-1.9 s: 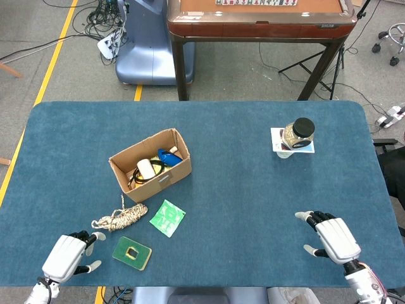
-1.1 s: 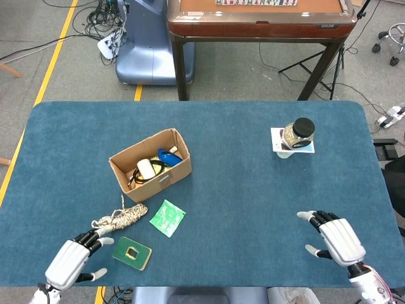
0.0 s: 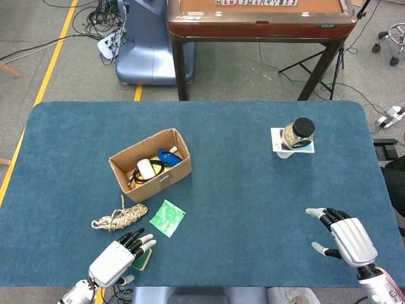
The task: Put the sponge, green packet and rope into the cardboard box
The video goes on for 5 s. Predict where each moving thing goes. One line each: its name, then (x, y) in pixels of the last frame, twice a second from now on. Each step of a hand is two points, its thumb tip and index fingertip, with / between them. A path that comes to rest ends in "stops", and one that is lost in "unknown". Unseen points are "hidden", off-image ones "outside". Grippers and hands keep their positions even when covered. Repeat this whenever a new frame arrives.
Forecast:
green and yellow sponge: (132, 253) (132, 253) (132, 253) (132, 254) (134, 254) (128, 228) (151, 194) (162, 165) (171, 149) stops
left robot hand: (133, 277)/(156, 242) (128, 272)/(153, 240) (126, 271)/(149, 241) (128, 266)/(144, 244) (132, 264)/(145, 244) (125, 239)/(135, 215) (146, 208)/(156, 181) (159, 188)/(167, 155) (166, 183)/(176, 148) (166, 209)/(183, 177) (169, 224)/(185, 202)

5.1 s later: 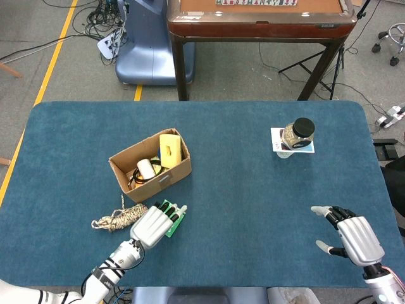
left robot hand: (170, 227)/(186, 207) (170, 224)/(187, 203) (167, 224)/(182, 208) (163, 225)/(174, 208) (165, 225)/(175, 211) (166, 224)/(174, 212) (167, 225)/(176, 215) (168, 226)/(176, 218) (171, 226)/(178, 219) stops

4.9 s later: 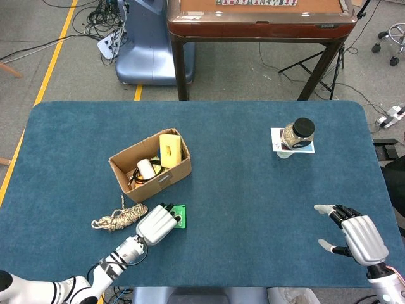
green packet: (173, 217) (176, 219) (178, 216) (171, 196) (162, 166) (162, 168) (153, 175) stops
left robot hand: (174, 225)/(180, 219) (175, 224)/(181, 219) (171, 221)/(176, 215) (164, 200)/(167, 191) (156, 172)/(159, 151) (150, 179)/(155, 137) (121, 196)/(126, 155) (108, 219)/(115, 179) (104, 230)/(108, 201) (115, 231)/(118, 204) (121, 233)/(124, 206)

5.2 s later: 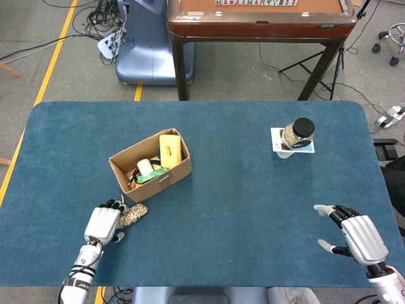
coiled beige rope: (120, 217) (119, 217) (116, 217) (98, 211) (100, 193) (131, 168) (151, 148) (153, 151) (154, 166) (142, 166) (140, 166)
left robot hand: (123, 234)/(125, 207) (121, 230)/(123, 208) (119, 228)/(118, 207) (100, 222)/(97, 201) (101, 206)/(96, 185) (130, 183)/(127, 160) (150, 162)/(148, 138) (154, 163)/(152, 141) (155, 177)/(157, 154) (141, 183)/(147, 153) (126, 203)/(133, 172)

